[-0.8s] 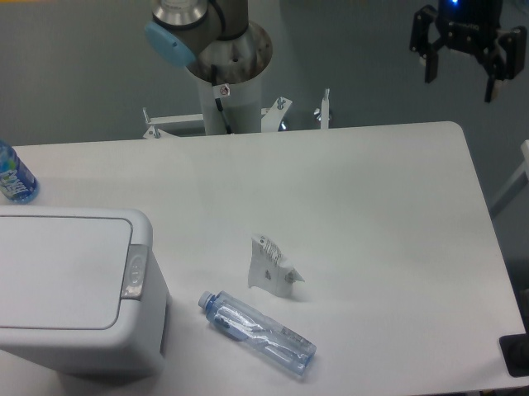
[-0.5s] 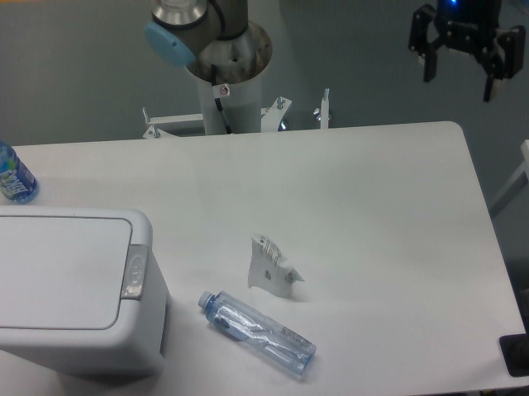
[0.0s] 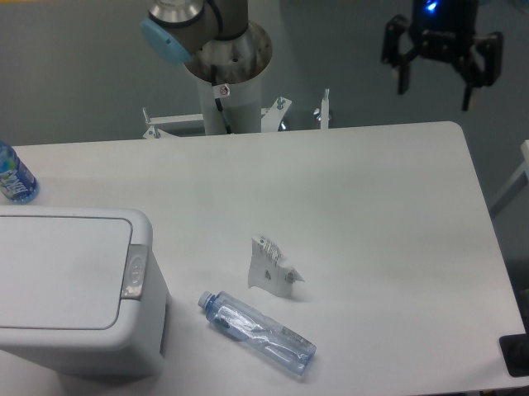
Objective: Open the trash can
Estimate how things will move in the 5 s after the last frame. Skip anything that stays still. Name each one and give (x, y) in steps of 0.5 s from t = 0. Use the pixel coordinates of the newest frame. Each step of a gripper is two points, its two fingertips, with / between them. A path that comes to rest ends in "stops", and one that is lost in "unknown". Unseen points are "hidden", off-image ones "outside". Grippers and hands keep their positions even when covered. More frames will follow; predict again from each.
gripper: (466, 104)/(406, 91) (400, 144)/(331, 142) (281, 224)/(211, 223) (209, 262)/(136, 259) (194, 273)/(121, 266) (205, 280)/(135, 275) (210, 285)/(141, 280) (213, 287)/(146, 283) stops

